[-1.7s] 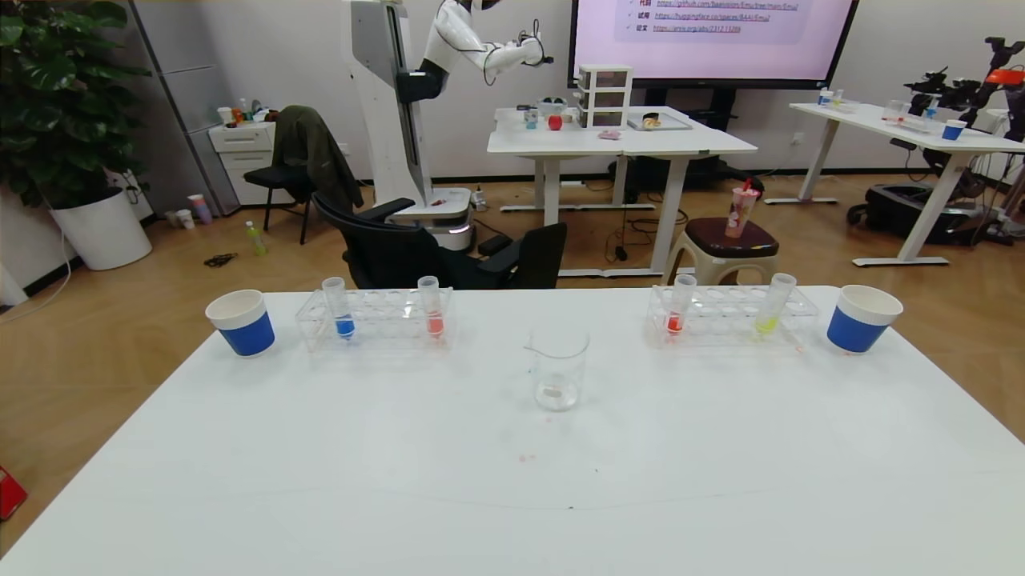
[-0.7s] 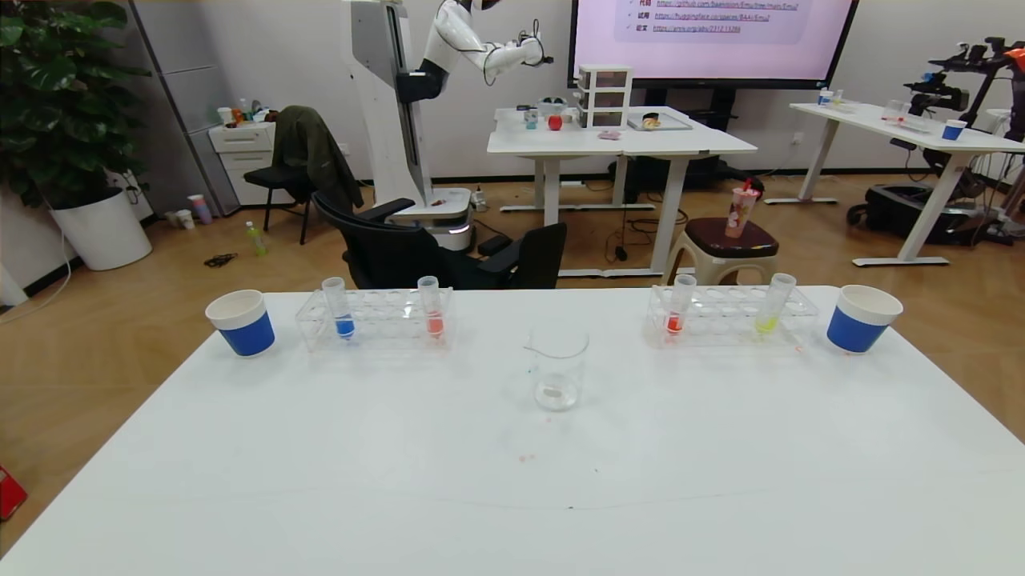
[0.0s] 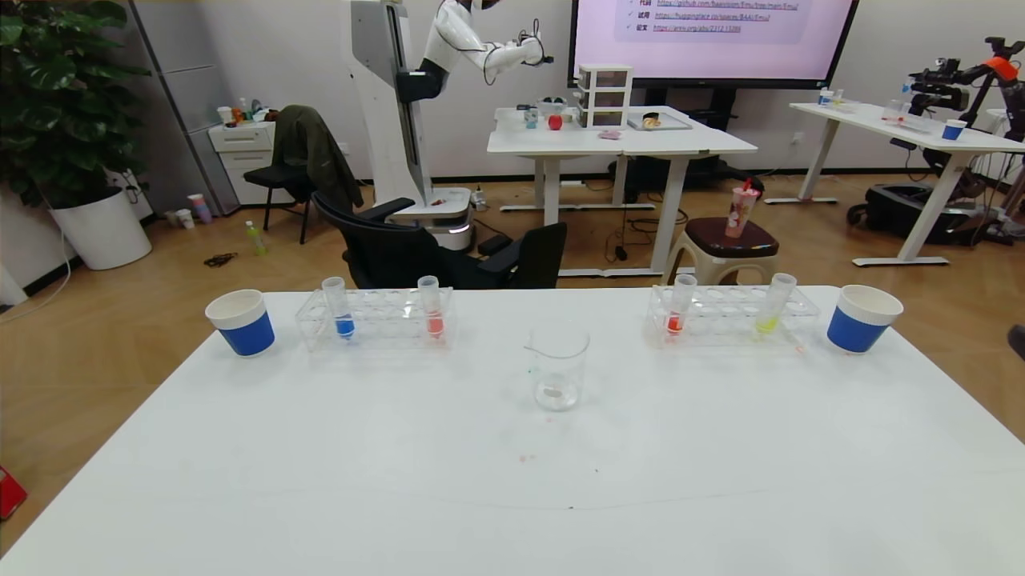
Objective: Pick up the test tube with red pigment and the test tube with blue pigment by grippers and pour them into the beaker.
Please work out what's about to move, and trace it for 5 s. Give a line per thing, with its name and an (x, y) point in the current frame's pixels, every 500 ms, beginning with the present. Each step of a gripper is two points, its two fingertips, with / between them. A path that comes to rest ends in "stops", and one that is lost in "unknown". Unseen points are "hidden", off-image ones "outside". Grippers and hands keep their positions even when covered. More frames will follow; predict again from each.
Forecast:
test tube with red pigment: (679, 304) (679, 304) (679, 304) (679, 304) (679, 304) (679, 304) (681, 304) (684, 287) (691, 248) (655, 227) (603, 231)
robot's right gripper: (1023, 320)/outside (837, 254)/(926, 248) (734, 277)/(805, 272) (684, 293)/(750, 290) (667, 277)/(729, 276) (657, 276)/(715, 275) (676, 278)/(693, 278) (679, 267)/(695, 267) (688, 219)/(705, 218) (649, 194)/(665, 189) (591, 209)/(604, 196)

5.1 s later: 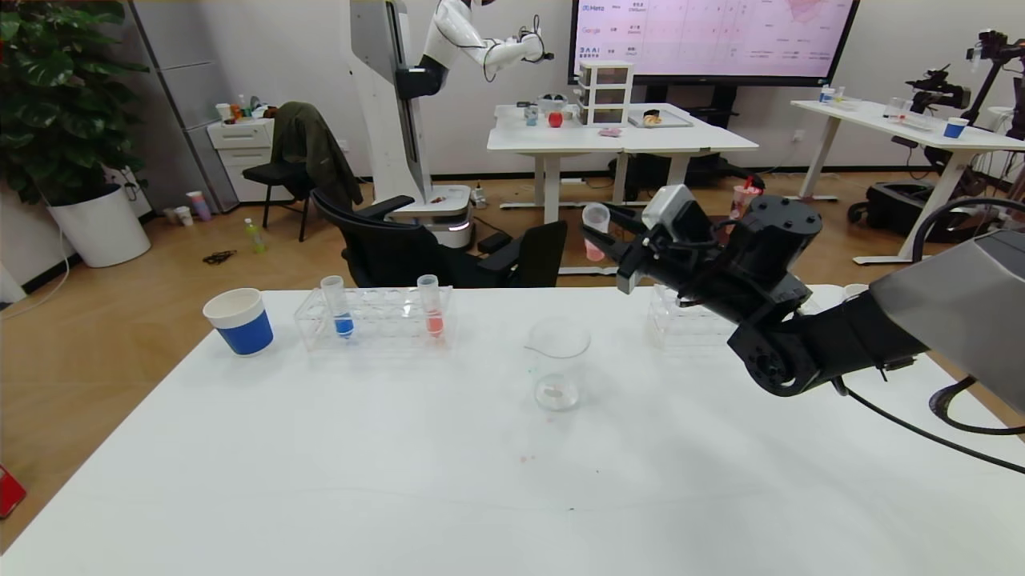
test tube with red pigment: (596, 232) (587, 243) (577, 255) (569, 266) (569, 266) (569, 266) (569, 264) (566, 259) (565, 251) (565, 248) (581, 230)
robot's right gripper: (584, 214)/(597, 200) (564, 240)/(574, 222) (560, 240)/(568, 221) (558, 269)/(564, 250) (557, 279)/(561, 261) (557, 275)/(561, 258) (557, 274)/(562, 257) (554, 271)/(559, 254) (553, 262)/(559, 246) (553, 263)/(558, 247) (566, 205)/(578, 185)

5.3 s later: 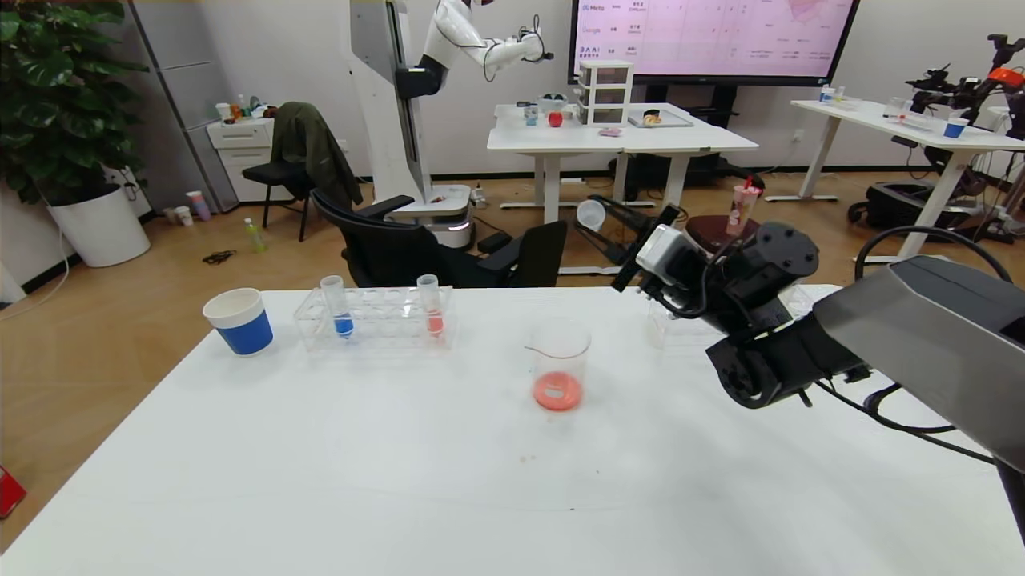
test tube with red pigment: (589, 219) (624, 228) (710, 221) (809, 219) (895, 222) (894, 253) (894, 275) (882, 296) (873, 306) (867, 311) (860, 317)
robot's right gripper: (576, 209)/(589, 191) (614, 203)/(633, 196) (703, 186)/(722, 185) (826, 193)/(846, 194) (893, 186)/(913, 187) (898, 220)/(917, 222) (896, 241)/(915, 243) (882, 263)/(900, 265) (856, 264)/(922, 273) (841, 236)/(910, 243) (803, 182)/(875, 183)

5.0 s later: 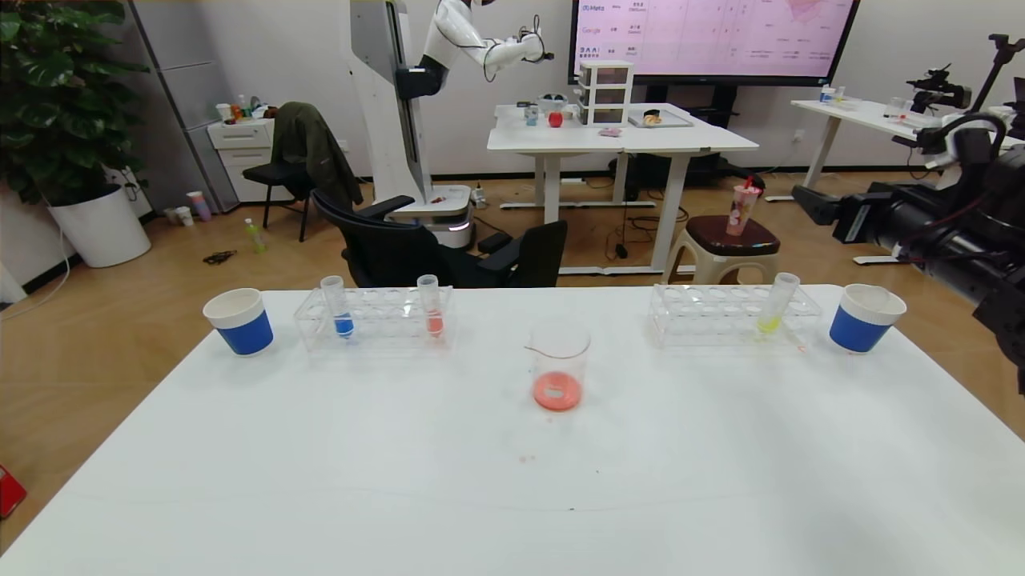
robot's left gripper: outside outside outside outside outside outside outside outside outside/(35, 438) (134, 268)/(236, 274) (226, 292)/(305, 296)
robot's right gripper: (803, 182)/(875, 183) (951, 93)/outside outside outside outside outside stops

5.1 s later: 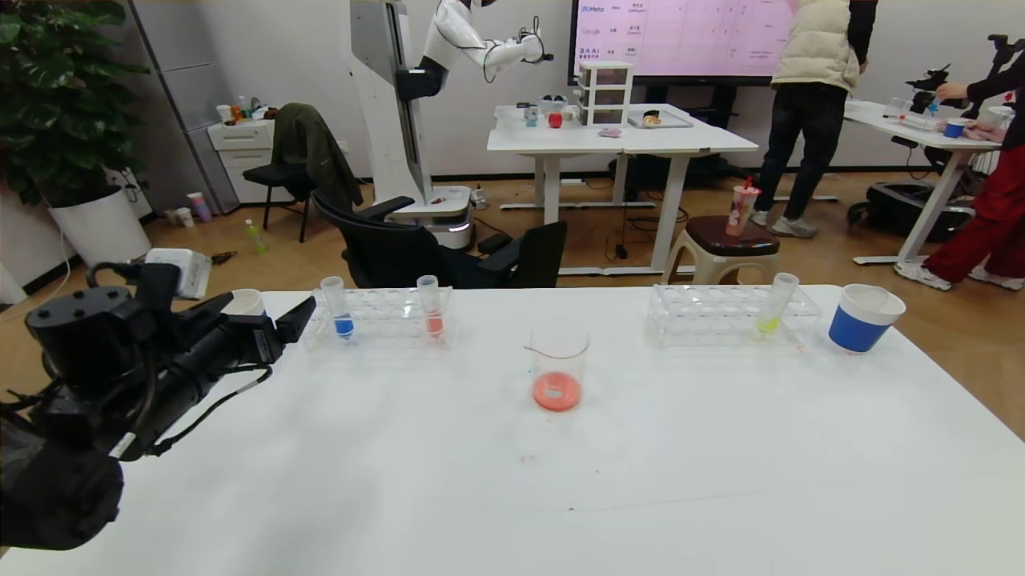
test tube with blue pigment: (339, 309) (339, 309) (339, 309) (339, 309) (338, 309) (334, 294) (352, 272) (403, 240) (463, 221) (525, 226) (546, 245)
robot's left gripper: (232, 298)/(309, 301) (267, 328)/(335, 330) (287, 292)/(351, 294) (301, 289)/(361, 291) (326, 287)/(340, 288) (327, 282)/(343, 283) (317, 243)/(334, 243) (342, 199)/(360, 201) (464, 182)/(483, 189) (539, 194)/(555, 210) (575, 226)/(585, 247)

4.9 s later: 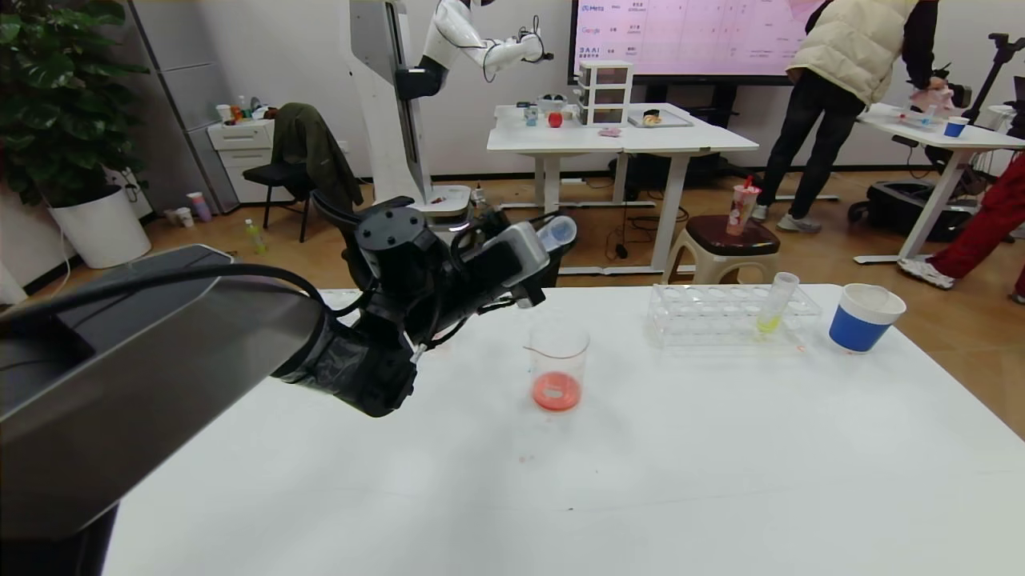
test tube with blue pigment: (543, 240) (555, 260) (552, 268) (549, 275) (544, 277) (539, 277) (537, 277) (537, 274) (535, 267) (518, 240) (484, 227)
robot's left gripper: (567, 215)/(579, 235) (583, 243)/(590, 265) (576, 258)/(583, 278) (569, 272)/(573, 291) (565, 274)/(568, 291) (559, 277)/(562, 293) (557, 279)/(558, 294) (560, 280)/(560, 294) (561, 282)/(561, 295) (540, 225)/(547, 242) (478, 185)/(497, 193)

